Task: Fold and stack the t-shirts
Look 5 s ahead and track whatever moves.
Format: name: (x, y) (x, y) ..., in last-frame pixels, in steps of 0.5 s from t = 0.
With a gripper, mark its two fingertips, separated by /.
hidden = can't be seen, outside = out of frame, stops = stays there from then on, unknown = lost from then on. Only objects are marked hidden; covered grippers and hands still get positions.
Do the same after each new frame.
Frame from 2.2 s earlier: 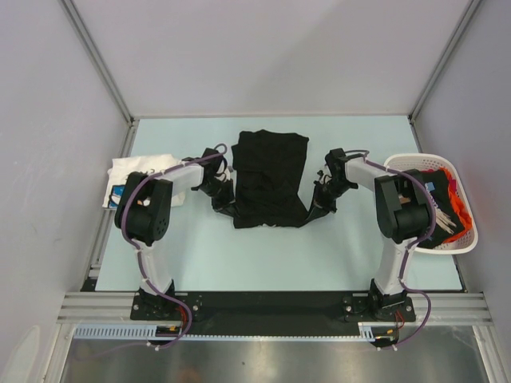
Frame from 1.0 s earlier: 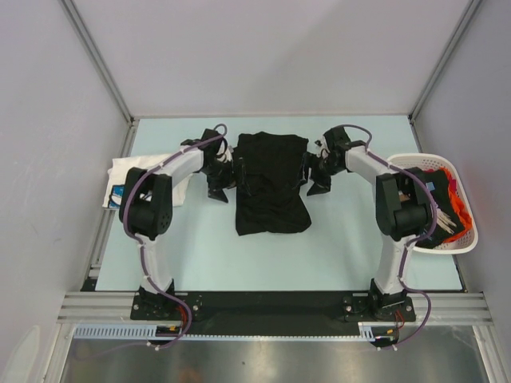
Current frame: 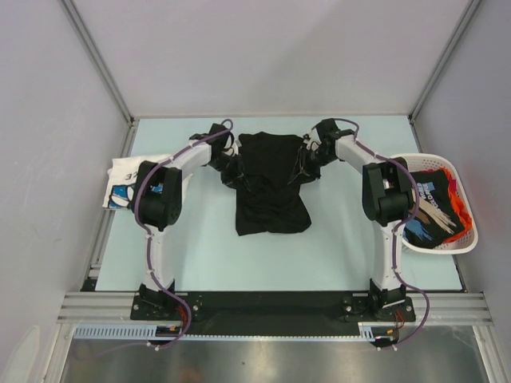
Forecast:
robot's left gripper: (249, 191)/(250, 190) (249, 192)/(249, 192) (249, 192)/(249, 192) (249, 193)/(249, 193) (246, 187)/(246, 187) (245, 167)/(245, 167) (227, 177)/(249, 168) (221, 211)/(243, 203) (230, 223)/(251, 214) (250, 219)/(250, 219) (245, 236)/(245, 236)
robot's right gripper: (289, 183)/(292, 185) (291, 181)/(296, 184) (289, 184)/(298, 189) (286, 192)/(286, 192) (290, 184)/(290, 184) (291, 174)/(291, 174) (289, 172)/(307, 180) (310, 206)/(329, 215) (295, 210)/(311, 221) (293, 209)/(293, 210) (303, 240)/(303, 240)

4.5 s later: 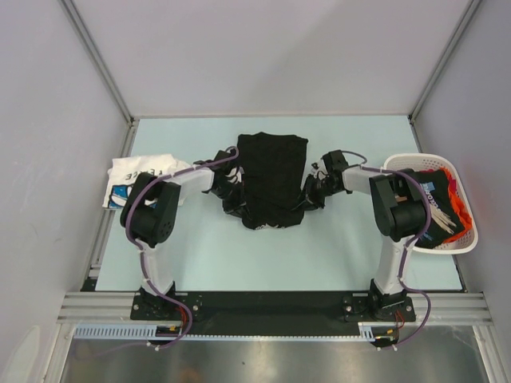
robot's left gripper: (251, 219)/(251, 219) (245, 235)/(245, 235) (253, 208)/(253, 208) (263, 175)/(263, 175) (254, 163)/(254, 163) (244, 169)/(261, 157) (247, 151)/(248, 150) (254, 169)/(254, 169) (265, 183)/(265, 183) (261, 179)/(261, 179) (260, 181)/(260, 181)
robot's right gripper: (292, 209)/(293, 210) (302, 239)/(302, 239) (298, 213)/(298, 213) (302, 174)/(302, 174) (297, 164)/(297, 164) (295, 159)/(310, 169) (301, 166)/(317, 176) (290, 182)/(301, 190) (291, 179)/(292, 179) (294, 175)/(305, 183) (295, 175)/(302, 179)

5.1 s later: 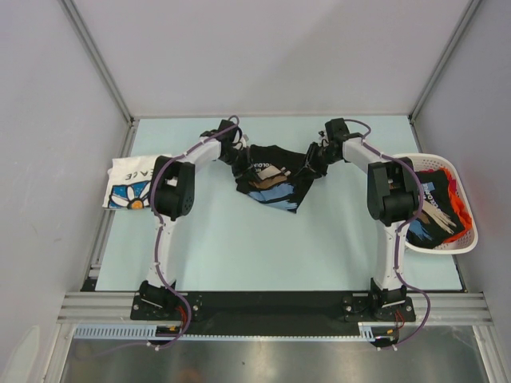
robot's left gripper: (260, 181)/(260, 181) (260, 181)/(260, 181) (260, 182)/(260, 182) (254, 183)/(270, 174) (258, 164)/(261, 162) (262, 164)/(262, 164) (258, 162)/(258, 162) (250, 154)/(250, 154) (237, 152)/(251, 138) (254, 145)/(254, 145) (267, 160)/(267, 160)
robot's right gripper: (296, 175)/(300, 178) (298, 176)/(298, 176) (309, 166)/(309, 166) (300, 161)/(315, 171) (305, 147)/(323, 157) (293, 158)/(293, 158) (294, 163)/(294, 163) (312, 162)/(312, 162) (323, 155)/(326, 156) (304, 160)/(304, 160) (289, 162)/(289, 162)

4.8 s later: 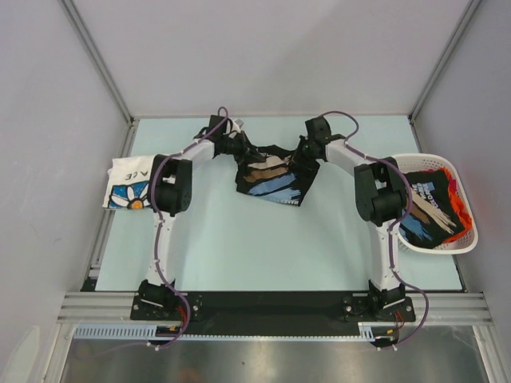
robot's left gripper: (265, 160)/(265, 160) (267, 158)/(267, 158) (259, 159)/(259, 159) (261, 143)/(261, 143) (261, 148)/(261, 148) (260, 153)/(260, 153) (254, 167)/(254, 167) (246, 163)/(260, 150) (231, 175)/(248, 164) (227, 184)/(245, 173) (235, 178)/(253, 167)
robot's right gripper: (290, 166)/(290, 166) (296, 163)/(296, 163) (311, 159)/(311, 159) (303, 132)/(303, 132) (273, 148)/(273, 148) (281, 170)/(281, 170) (284, 170)/(284, 170) (295, 144)/(302, 150) (319, 178)/(335, 194) (308, 174)/(325, 189) (294, 160)/(309, 174)

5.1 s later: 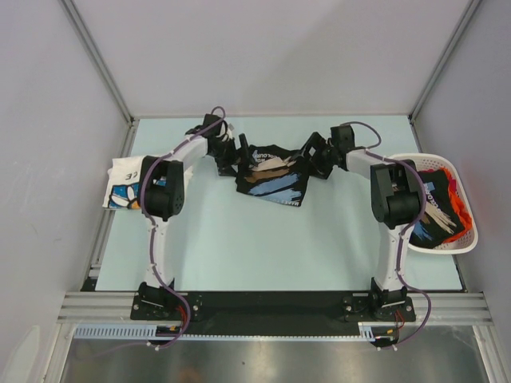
black t-shirt with brushstroke print: (274, 174) (272, 174) (271, 174) (248, 160) (226, 162) (203, 171) (184, 178) (180, 179) (178, 173) (161, 168) (151, 174)
robot's left gripper: (239, 176)/(257, 166) (256, 176)/(258, 175) (254, 176)/(254, 175) (230, 155)/(230, 155) (206, 161)/(206, 160) (179, 164)/(179, 163) (161, 175)/(161, 174) (156, 177)/(156, 177) (156, 168)/(156, 168) (128, 163)/(128, 163) (124, 182)/(124, 182)
robot's right gripper: (293, 160)/(308, 174) (292, 168)/(295, 171) (291, 170)/(291, 170) (272, 155)/(272, 156) (245, 153)/(245, 153) (227, 163)/(227, 163) (211, 172)/(211, 172) (214, 171)/(233, 175) (243, 167)/(263, 171) (238, 181)/(258, 184) (237, 181)/(258, 185)

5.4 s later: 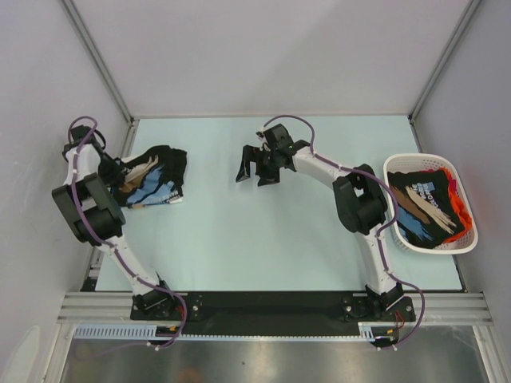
robot's left gripper: (122, 185)/(123, 184) (110, 176)/(129, 157) (134, 173)/(134, 173) (157, 159)/(157, 159) (162, 161)/(162, 161) (155, 149)/(155, 149) (156, 146)/(156, 146) (180, 135)/(180, 135) (200, 165)/(200, 165) (203, 170)/(203, 170) (208, 150)/(208, 150)
robot's right gripper: (237, 181)/(258, 185) (236, 182)/(257, 185) (237, 186)/(257, 189) (239, 188)/(260, 190) (241, 189)/(261, 192) stops

